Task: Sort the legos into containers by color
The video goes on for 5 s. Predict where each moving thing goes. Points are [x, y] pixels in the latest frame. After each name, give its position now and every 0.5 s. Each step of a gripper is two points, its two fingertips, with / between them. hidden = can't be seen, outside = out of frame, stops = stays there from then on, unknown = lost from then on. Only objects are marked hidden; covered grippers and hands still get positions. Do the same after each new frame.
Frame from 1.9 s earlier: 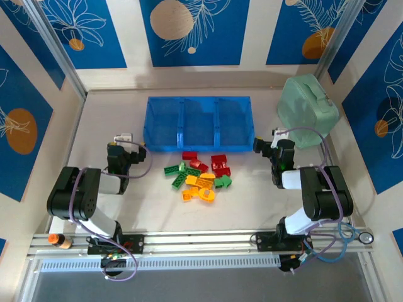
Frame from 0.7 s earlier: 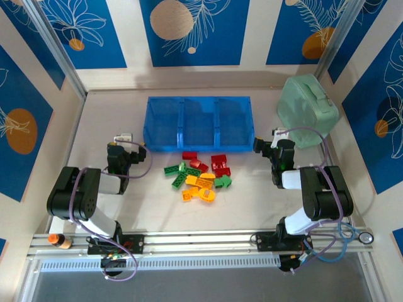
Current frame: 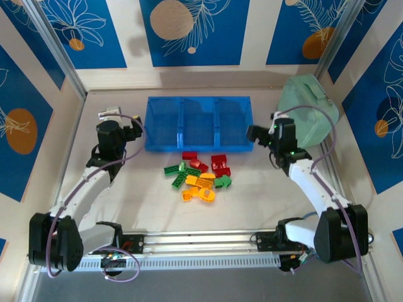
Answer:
green lego brick: [179, 181] [179, 181] [179, 181] [179, 181] [179, 181] hidden hidden hidden hidden hidden [202, 137]
robot's left gripper: [110, 123]/[134, 119] [143, 152]/[164, 153] [168, 173]/[181, 176] [172, 180]/[182, 183] [176, 182]/[183, 184] [174, 175]/[181, 178] [183, 159]/[190, 161] [196, 143]/[202, 144] [197, 135]/[203, 136] [195, 127]/[208, 129] [184, 129]/[198, 132]
robot's right gripper: [254, 129]/[276, 133] [243, 148]/[262, 150] [241, 153]/[258, 155] [240, 153]/[257, 155] [241, 154]/[258, 155] [241, 154]/[258, 155] [240, 154]/[257, 156] [240, 156]/[256, 158] [240, 158]/[256, 160] [240, 161]/[256, 163] [235, 165]/[252, 166]

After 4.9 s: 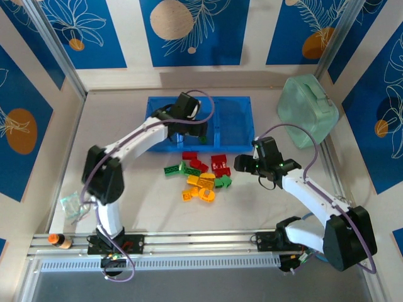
red lego brick: [219, 159] hidden hidden hidden hidden hidden hidden hidden hidden hidden [234, 130]
robot's left gripper: [189, 127]/[203, 130] [163, 163]/[178, 165] [157, 173]/[172, 173] stops
robot's right gripper: [238, 163]/[255, 165] [221, 170]/[236, 167] [215, 164]/[232, 161] [213, 161]/[231, 159] [215, 161]/[228, 159] [214, 160]/[227, 158] [212, 155]/[223, 152] [212, 158]/[219, 155] [214, 153]/[218, 151] [233, 121]/[238, 120] [230, 126]/[244, 125]

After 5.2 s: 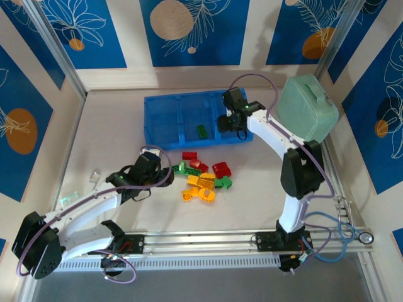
red lego brick: [190, 155] [190, 155] [190, 155] [190, 155] hidden hidden hidden hidden [232, 125] [230, 128] [228, 130]
robot's left gripper: [155, 173]/[170, 173] [155, 172]/[170, 172] [151, 173]/[166, 173] [149, 174]/[165, 174] [148, 175]/[164, 175] [148, 176]/[163, 176] [149, 177]/[164, 177] [152, 176]/[167, 176] [154, 169]/[170, 170] [160, 168]/[176, 170] [161, 166]/[175, 169]
robot's right gripper: [223, 127]/[238, 125] [190, 150]/[209, 144] [182, 156]/[203, 152] [181, 157]/[202, 154] [184, 158]/[199, 156] [190, 159]/[202, 157] [209, 140]/[223, 139] [231, 122]/[243, 123] [228, 118]/[247, 120] [222, 129]/[243, 129] [227, 147]/[247, 148]

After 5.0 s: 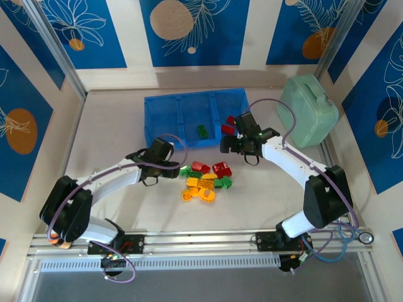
robot's left gripper: [161, 167]/[175, 169] [162, 169]/[175, 174] [168, 167]/[178, 171] [170, 165]/[176, 167] [185, 135]/[191, 137] [197, 120]/[206, 123] [186, 122]/[201, 127] [168, 144]/[183, 147] [150, 166]/[165, 166] [145, 170]/[160, 169] [145, 171]/[160, 170]
robot's right gripper: [226, 147]/[247, 148] [227, 150]/[247, 151] [229, 151]/[249, 154] [229, 152]/[249, 154] [230, 153]/[249, 155] [231, 151]/[251, 154] [225, 155]/[246, 155] [201, 160]/[220, 153] [184, 167]/[201, 156] [181, 169]/[196, 157] [184, 172]/[195, 163]

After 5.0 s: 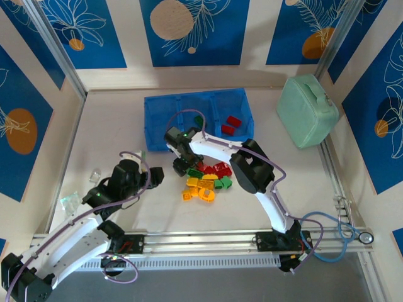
robot's left gripper: [145, 171]/[160, 170] [145, 172]/[160, 171] [145, 172]/[161, 171] [148, 175]/[163, 175] [165, 176]/[180, 181] [193, 164]/[204, 169] [198, 162]/[208, 167] [196, 163]/[205, 167] [190, 160]/[201, 164] stops
robot's right gripper: [184, 172]/[195, 163] [185, 165]/[193, 159] [199, 128]/[207, 125] [194, 119]/[210, 114] [204, 134]/[222, 129] [224, 150]/[241, 148] [226, 152]/[243, 150] stops

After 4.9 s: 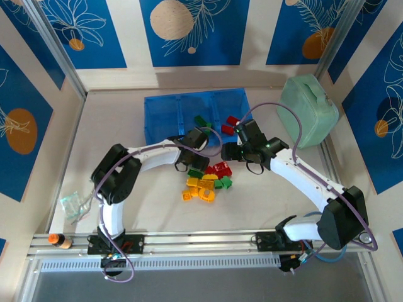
robot's left gripper: [191, 160]/[203, 165] [191, 160]/[199, 163] [190, 145]/[199, 148] [183, 134]/[192, 136] [215, 111]/[223, 113] [224, 115]/[238, 118] [217, 113]/[234, 119] [179, 146]/[196, 151] [166, 161]/[183, 165] stops
robot's right gripper: [226, 152]/[242, 152] [226, 152]/[242, 151] [228, 154]/[244, 154] [235, 154]/[251, 156] [240, 157]/[255, 160] [240, 156]/[256, 159] [231, 165]/[249, 165] [223, 163]/[238, 162] [219, 164]/[234, 162] [217, 165]/[229, 164] [217, 165]/[224, 164]

